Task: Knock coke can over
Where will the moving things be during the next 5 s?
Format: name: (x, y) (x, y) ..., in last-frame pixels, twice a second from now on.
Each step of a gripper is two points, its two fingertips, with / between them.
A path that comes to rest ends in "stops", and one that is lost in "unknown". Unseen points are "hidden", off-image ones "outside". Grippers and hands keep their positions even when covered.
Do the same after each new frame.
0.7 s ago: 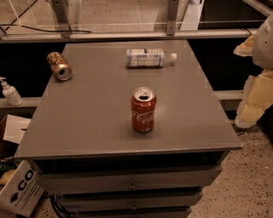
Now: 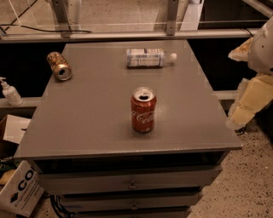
red coke can: (143, 110) (143, 110) (143, 110) (143, 110) (143, 110) (140, 109) (129, 105) (116, 97) (109, 93) stops
robot gripper: (230, 125)/(230, 56) (206, 129)/(212, 69) (186, 130)/(194, 75) (170, 126)/(177, 77) (155, 120)/(161, 73) (139, 115)/(144, 69) (116, 105)/(121, 59) (94, 92)/(100, 48) (95, 90)/(100, 48) (110, 96)/(114, 55) (141, 103)/(145, 65)

